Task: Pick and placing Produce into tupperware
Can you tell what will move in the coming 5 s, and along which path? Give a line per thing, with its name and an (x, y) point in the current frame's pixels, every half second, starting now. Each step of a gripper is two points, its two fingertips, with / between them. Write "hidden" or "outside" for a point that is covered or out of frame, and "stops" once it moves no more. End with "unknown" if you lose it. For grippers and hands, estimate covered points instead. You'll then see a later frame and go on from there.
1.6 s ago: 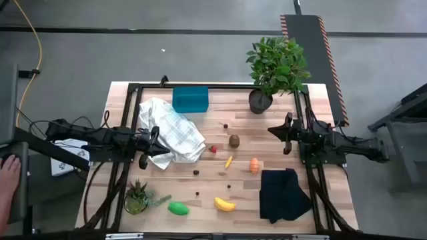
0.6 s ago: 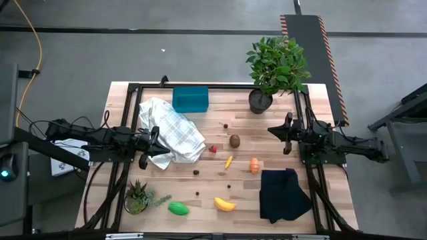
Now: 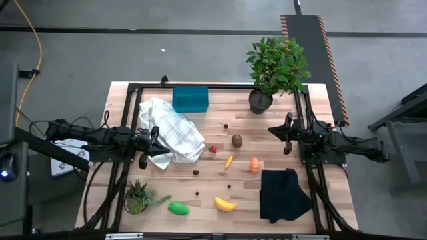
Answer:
robot's right gripper: (267, 129)/(267, 129) (267, 129)/(267, 129) (267, 128)/(267, 128) (267, 127)/(267, 127) (269, 123)/(269, 123) (274, 119)/(274, 119) (263, 137)/(264, 137) (251, 158)/(260, 157) (250, 167)/(261, 165) stops

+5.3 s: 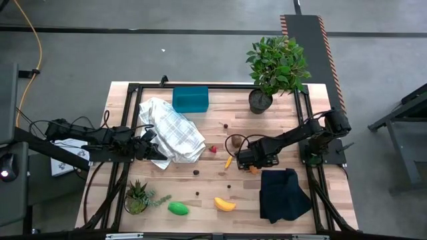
orange toy produce piece: (254, 166) (253, 166) (252, 166) hidden hidden (198, 136) (193, 133) (188, 131) (188, 129) (186, 125) (185, 122)
robot's left gripper: (167, 160)/(167, 160) (167, 160)/(167, 160) (167, 160)/(167, 160) (167, 159)/(167, 159) (170, 151)/(170, 151) (168, 139)/(168, 139) (168, 124)/(168, 133) (179, 124)/(179, 135) (182, 131)/(180, 138) (186, 130)/(184, 138) (186, 127)/(184, 136)
robot's right gripper: (248, 167)/(261, 166) (250, 166)/(259, 166) (250, 167)/(258, 166) (241, 167)/(249, 166) (216, 157)/(223, 154) (197, 139)/(203, 135) (187, 135)/(190, 131) (186, 133)/(189, 129) (187, 133)/(188, 126) (184, 126)/(186, 119) (184, 126)/(185, 119)

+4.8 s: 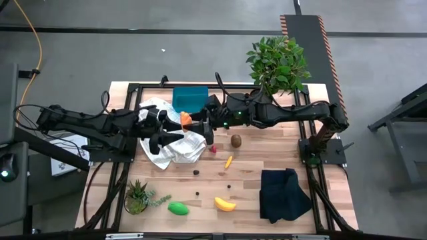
robot's left gripper: (186, 128)/(184, 136) (186, 126)/(184, 136) (190, 128)/(188, 139) (190, 126)/(188, 136) (189, 122)/(188, 132) stops

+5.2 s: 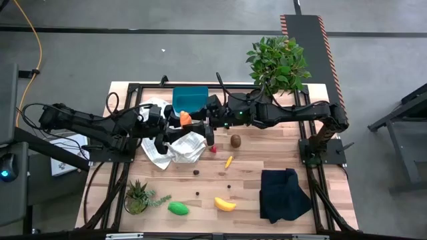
robot's right gripper: (184, 127)/(185, 119) (184, 127)/(185, 119) (184, 127)/(185, 119) (184, 127)/(185, 119) (184, 127)/(185, 119) (184, 128)/(185, 118) (183, 128)/(185, 118) (183, 128)/(185, 118) (183, 129)/(185, 118) (183, 127)/(184, 116) (182, 106)/(184, 95)

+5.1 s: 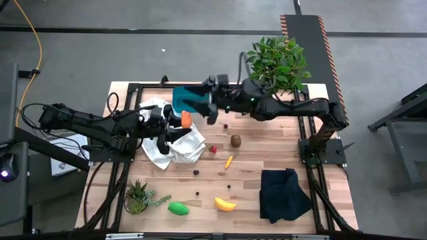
orange toy produce piece: (186, 120) (187, 120) (188, 105) (181, 90) (185, 91) (191, 81) (190, 86) (189, 90) (188, 95) (188, 96) (189, 100)
robot's left gripper: (192, 123)/(192, 130) (193, 120)/(193, 127) (190, 106)/(192, 112) (183, 92)/(186, 97) (186, 93)/(189, 98) (189, 84)/(192, 90) (186, 89)/(189, 94) (184, 96)/(187, 101) stops

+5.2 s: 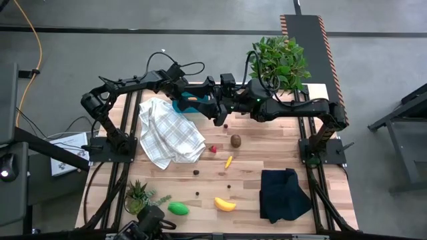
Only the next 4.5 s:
robot's left gripper: (182, 97)/(188, 105) (193, 96)/(196, 99) (189, 90)/(190, 92) (184, 106)/(184, 108) (173, 111)/(173, 113) (172, 120)/(172, 123) (171, 125)/(171, 128) (171, 125)/(171, 128) (170, 126)/(170, 129) (168, 127)/(168, 131)
robot's right gripper: (188, 101)/(185, 90) (188, 112)/(184, 100) (198, 125)/(196, 115) (202, 138)/(202, 129) (207, 148)/(209, 142) (222, 161)/(226, 160) (235, 146)/(242, 143) (233, 138)/(243, 136) (232, 142)/(243, 139) (230, 142)/(241, 140)

